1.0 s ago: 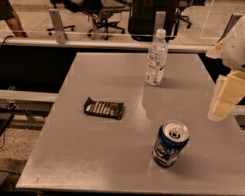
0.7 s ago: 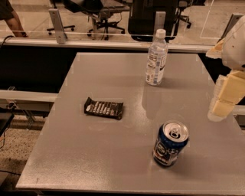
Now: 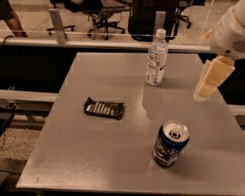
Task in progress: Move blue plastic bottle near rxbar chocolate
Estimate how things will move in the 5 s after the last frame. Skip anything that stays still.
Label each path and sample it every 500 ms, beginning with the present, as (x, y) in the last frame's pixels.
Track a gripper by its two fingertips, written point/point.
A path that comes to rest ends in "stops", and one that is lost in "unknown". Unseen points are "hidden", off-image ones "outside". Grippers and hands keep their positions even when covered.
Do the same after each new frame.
clear plastic water bottle: (157, 59) (157, 59) (157, 59) (157, 59) (157, 59) (156, 59) (156, 59) (154, 59) (149, 56) (141, 62) (136, 71)
robot gripper: (199, 99)/(199, 89) (187, 87)/(188, 78) (176, 76)/(178, 67) (166, 67)/(168, 59) (157, 64)/(161, 56) (154, 62)/(157, 55) (150, 60)/(154, 54) (147, 58)/(150, 53) (142, 57)/(145, 51) (134, 63)/(138, 57) (130, 72)/(133, 65)

